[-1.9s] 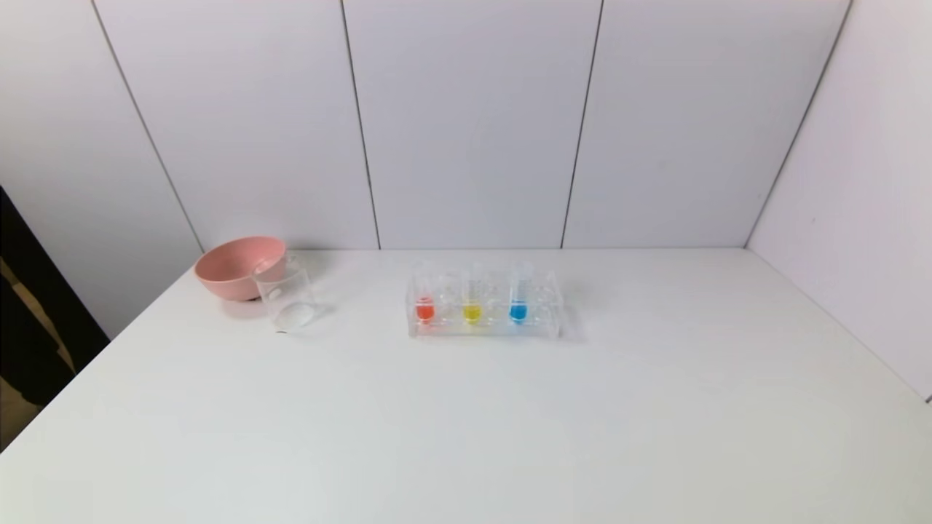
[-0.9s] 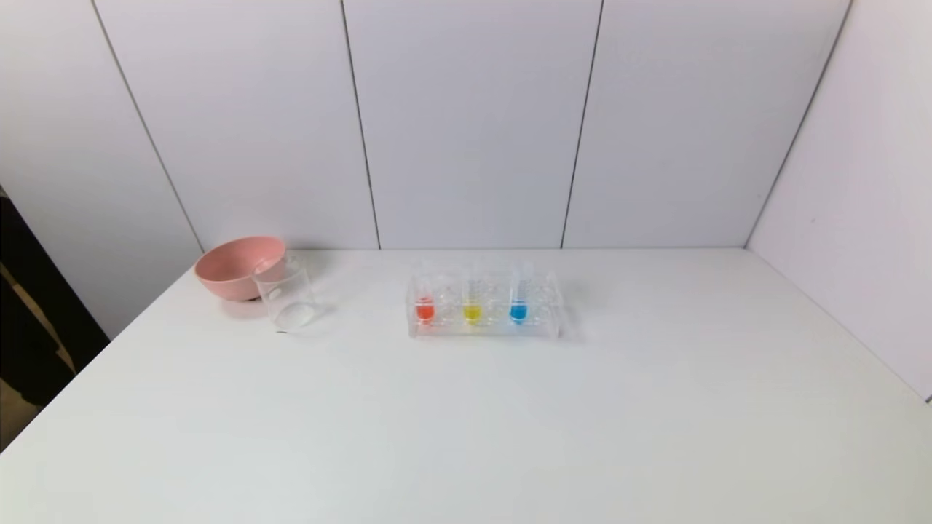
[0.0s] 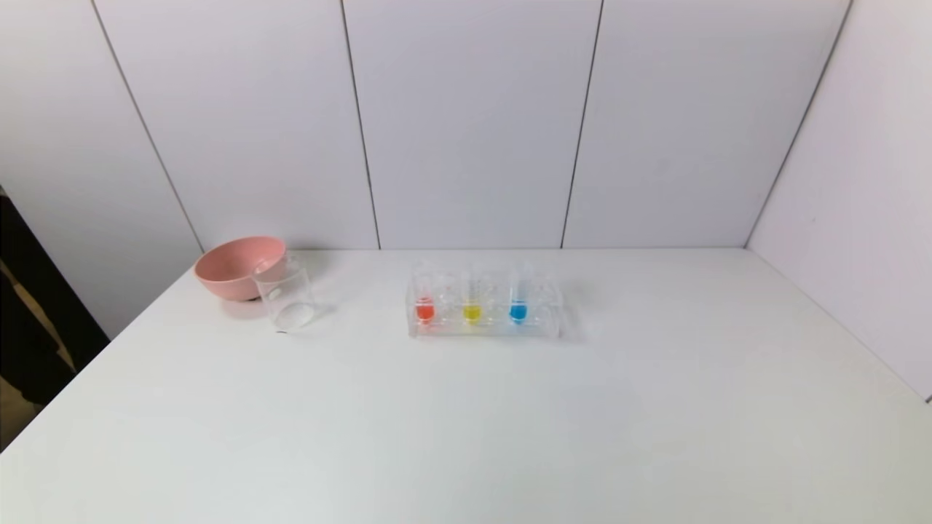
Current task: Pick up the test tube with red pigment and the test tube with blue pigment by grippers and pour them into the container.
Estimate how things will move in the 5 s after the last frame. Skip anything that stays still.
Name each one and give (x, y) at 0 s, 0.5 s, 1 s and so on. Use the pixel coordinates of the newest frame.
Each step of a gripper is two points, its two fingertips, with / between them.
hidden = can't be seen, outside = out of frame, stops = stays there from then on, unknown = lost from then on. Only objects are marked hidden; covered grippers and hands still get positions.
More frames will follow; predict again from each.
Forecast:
robot's left gripper: outside outside/(86, 220) (119, 159)/(200, 167) (236, 157)/(301, 169) (304, 172)/(353, 190) (351, 207)/(381, 236) (371, 226)/(391, 263) (389, 236)/(409, 274) (406, 246)/(425, 282) (416, 256)/(434, 291) (419, 259)/(437, 294)

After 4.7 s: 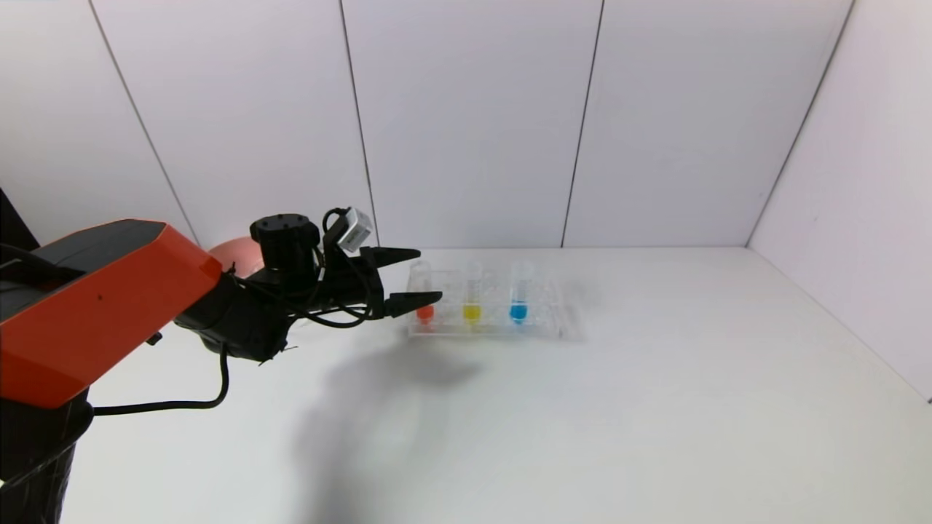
test tube with red pigment: (424, 294) (424, 294) (424, 294) (422, 285) (421, 276) (402, 248) (381, 217) (358, 190) (326, 179) (285, 174) (243, 184)
robot's left gripper: (417, 257)/(436, 292) (422, 264)/(438, 294) (431, 277)/(435, 285) (432, 276)/(436, 284) (428, 263)/(433, 270) (422, 229)/(427, 236) (393, 196)/(402, 201) (358, 165)/(370, 168) (324, 156)/(338, 158) (282, 153)/(296, 154) (237, 164)/(251, 164)

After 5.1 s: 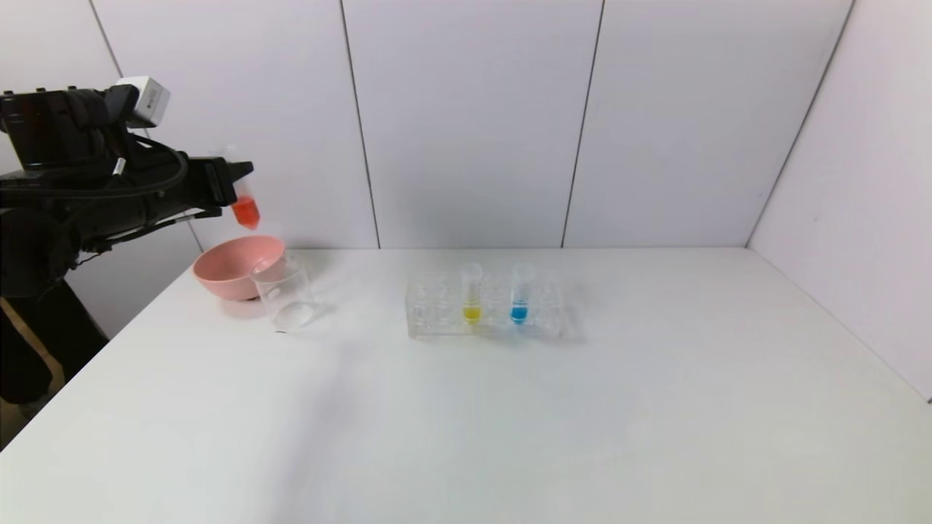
test tube with red pigment: (237, 186) (217, 194) (216, 199) (208, 191) (200, 183) (195, 178) (194, 182) (196, 196) (199, 209) (200, 221) (191, 226)
robot's left gripper: (231, 166)/(245, 166) (209, 174)/(223, 173) (208, 180)/(221, 180) (197, 174)/(211, 174) (186, 164)/(200, 164) (191, 161)/(204, 161) (195, 162)/(206, 166) (211, 179)/(220, 186) (216, 198)/(222, 208) (213, 208)/(217, 220) (206, 215)/(209, 228)

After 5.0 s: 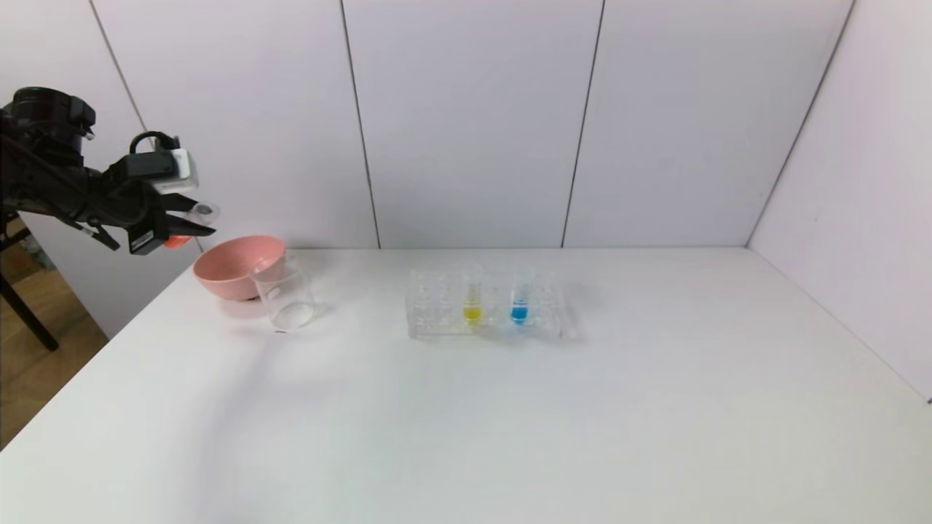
test tube with red pigment: (191, 226) (207, 228) (214, 234) (214, 238) (214, 240) (216, 241) (218, 241) (220, 241) (222, 240) (226, 239) (230, 236)
robot's left gripper: (206, 215)/(209, 228) (222, 218)/(224, 231) (233, 224)/(234, 237) (233, 237)/(233, 249) (235, 239)/(235, 252) (233, 242)/(233, 255) (237, 243)/(236, 256) (238, 244)/(238, 257) (238, 242)/(236, 255) stops

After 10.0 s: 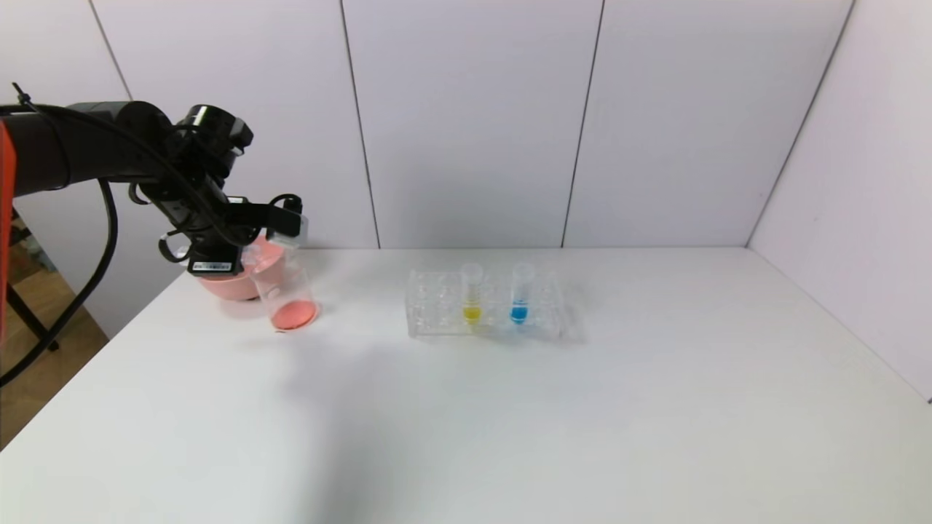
test tube with red pigment: (239, 245) (237, 245) (238, 245) (238, 245) (237, 243) (223, 229) (213, 194) (195, 171) (204, 200) (220, 216) (237, 230)
robot's left gripper: (241, 251)/(239, 264) (240, 252)/(239, 266) (240, 253)/(238, 267) (240, 255)/(239, 269) (243, 249)/(242, 262) (243, 225)/(248, 236) (224, 179)/(235, 187) (199, 144)/(213, 148) (208, 172)/(222, 175) (225, 197)/(237, 198) (238, 212)/(250, 214)

